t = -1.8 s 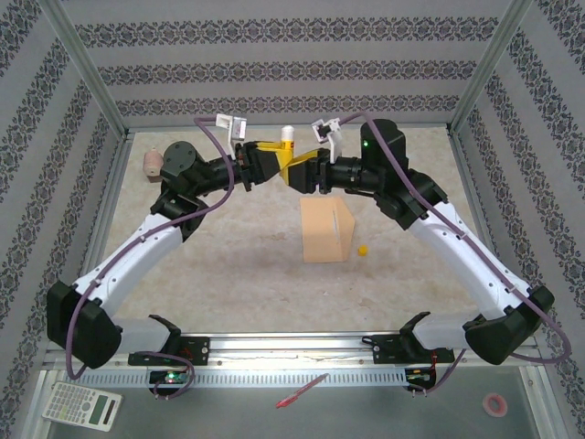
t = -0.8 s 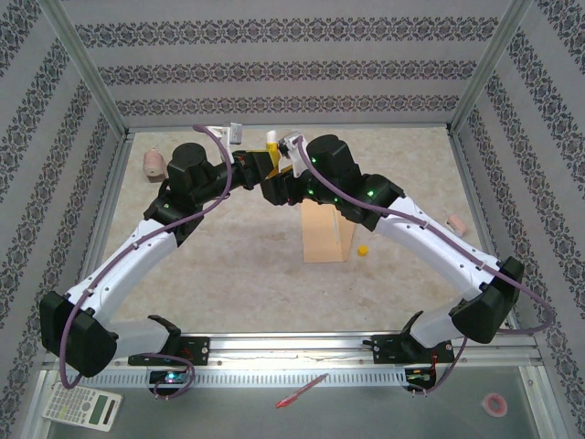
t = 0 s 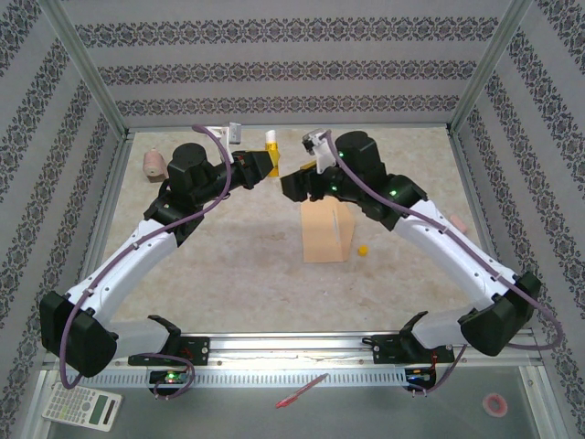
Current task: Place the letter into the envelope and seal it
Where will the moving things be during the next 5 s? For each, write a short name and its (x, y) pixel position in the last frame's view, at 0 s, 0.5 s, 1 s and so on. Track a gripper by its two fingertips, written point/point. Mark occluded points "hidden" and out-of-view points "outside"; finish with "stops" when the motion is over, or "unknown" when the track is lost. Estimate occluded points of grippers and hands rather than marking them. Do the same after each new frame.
yellow glue stick: (271, 154) (272, 154) (271, 153) (271, 152) (271, 148) (273, 150) (277, 153) (257, 145) (246, 144) stops
robot's left gripper: (272, 153)/(275, 154) (272, 154)/(276, 154) (272, 154)/(275, 154) (272, 152)/(275, 152) (274, 149)/(276, 150) (276, 153)/(276, 156) (280, 155)/(280, 159) (258, 144)/(260, 145) (245, 142)/(246, 140) stops
robot's right gripper: (281, 181)/(300, 171) (268, 182)/(282, 175) (265, 179)/(272, 175) (265, 176)/(269, 174) (268, 174)/(270, 172) (269, 180)/(269, 178) (273, 182)/(272, 180) (302, 153)/(310, 151) (283, 146)/(291, 155) (261, 152)/(267, 164) (255, 148)/(259, 158)

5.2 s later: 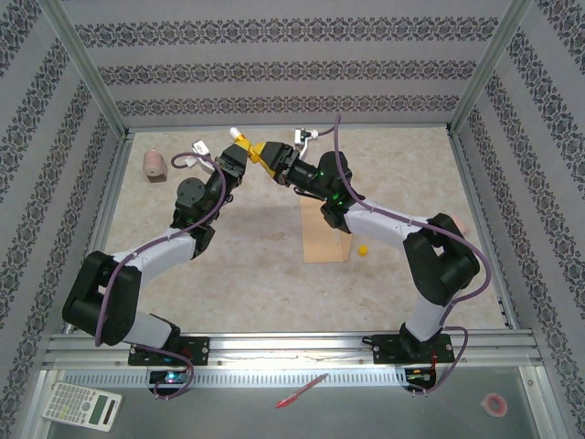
yellow glue stick: (245, 145) (246, 145) (246, 145) (245, 146) (249, 145) (278, 146) (316, 161) (335, 178) (344, 196) (345, 203) (345, 204)
robot's left gripper: (245, 145)/(245, 142) (246, 144)/(246, 142) (246, 145)/(246, 142) (246, 145)/(246, 143) (246, 150)/(246, 144) (239, 152)/(243, 143) (246, 147)/(262, 145) (271, 177)/(286, 182) (293, 195)/(294, 195) (299, 199)/(299, 199) (299, 199)/(299, 199)
robot's right gripper: (255, 148)/(259, 158) (252, 152)/(254, 158) (252, 152)/(253, 157) (251, 153)/(252, 156) (254, 154)/(255, 156) (281, 153)/(282, 155) (322, 166)/(325, 168) (339, 185)/(344, 187) (346, 201)/(350, 202) (346, 207)/(351, 208) (346, 207)/(351, 208)

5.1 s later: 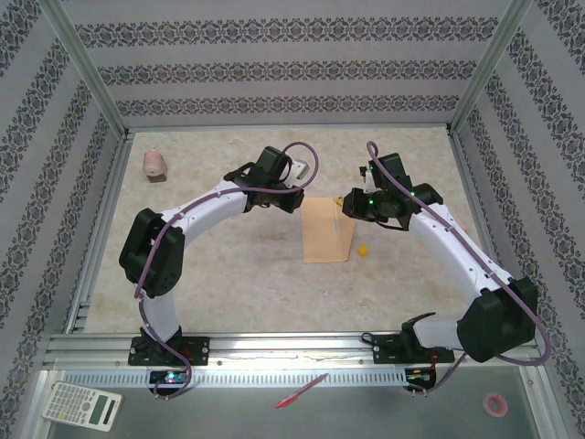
yellow glue stick: (345, 204) (342, 212) (340, 218) (340, 223) (339, 227) (338, 228) (338, 226) (339, 226) (340, 226) (341, 228) (342, 232)
robot's left gripper: (299, 199)/(299, 199) (299, 207)/(299, 207) (305, 213)/(305, 213) stops
robot's right gripper: (346, 208)/(351, 209) (344, 212)/(348, 212) (339, 220)/(343, 221) (338, 224)/(342, 224) (338, 227)/(343, 228) (338, 230)/(342, 231) (336, 223)/(340, 224) (337, 223)/(342, 224) (342, 231)/(347, 232) (338, 224)/(342, 224) (338, 226)/(343, 226)

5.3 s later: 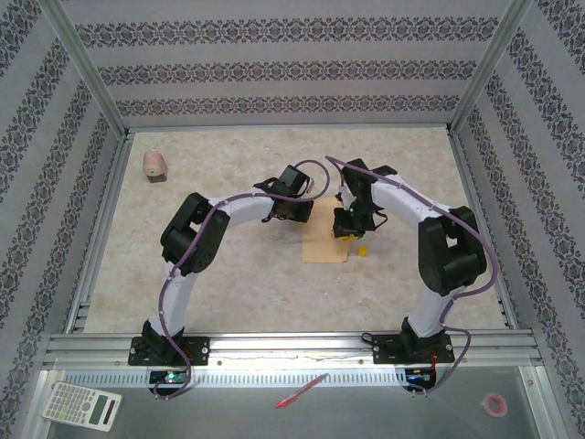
yellow glue stick: (342, 235) (342, 235) (341, 230) (344, 226) (344, 236) (344, 236) (344, 223) (346, 233) (346, 236) (345, 235) (345, 225)
robot's right gripper: (339, 238)/(344, 238) (341, 246)/(346, 246) (337, 233)/(341, 233) (340, 224)/(344, 224) (339, 243)/(343, 243) (338, 239)/(342, 239) (336, 223)/(340, 223) (340, 233)/(344, 232) (343, 249)/(347, 248) (337, 242)/(341, 242) (338, 227)/(342, 227)

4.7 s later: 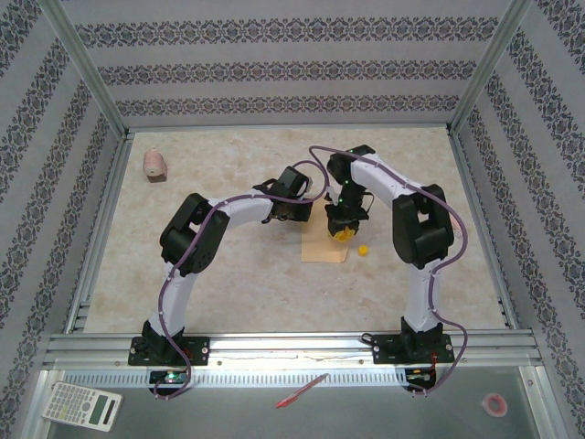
yellow glue stick: (345, 235) (345, 219) (344, 216) (350, 232) (352, 239) (349, 235) (345, 225) (350, 232) (353, 242) (348, 232) (337, 204)
robot's left gripper: (305, 213)/(305, 213) (305, 213)/(305, 213) (305, 213)/(305, 213) (305, 213)/(305, 213) (305, 213)/(305, 213) (305, 213)/(305, 213) (305, 213)/(305, 213) (305, 213)/(305, 213) (305, 213)/(305, 213) (301, 211)/(307, 212) (289, 190)/(311, 192)
robot's right gripper: (338, 238)/(342, 238) (337, 222)/(342, 222) (338, 218)/(342, 218) (345, 234)/(349, 234) (345, 244)/(349, 243) (343, 239)/(347, 239) (338, 225)/(342, 225) (341, 236)/(345, 236) (347, 246)/(351, 246) (343, 239)/(347, 239) (334, 213)/(338, 213)

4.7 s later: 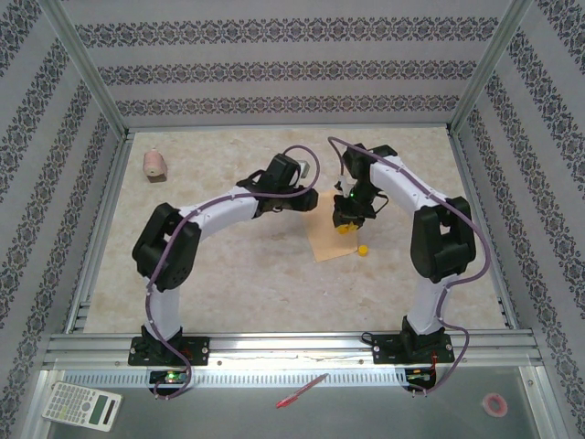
yellow glue stick: (345, 226) (328, 194) (300, 180) (286, 177) (282, 177) (280, 179) stops
robot's left gripper: (301, 198)/(313, 200) (269, 185)/(292, 182) (274, 180)/(289, 175) (276, 181)/(289, 177) (279, 178)/(290, 174) (281, 177)/(289, 174) stops
robot's right gripper: (339, 229)/(343, 230) (327, 201)/(331, 201) (295, 195)/(298, 195) (286, 191)/(289, 191) (283, 193)/(285, 193) (282, 194)/(284, 194) (279, 199)/(282, 199) (280, 200)/(283, 199) (281, 198)/(284, 198) (281, 197)/(284, 197) (280, 195)/(288, 194)

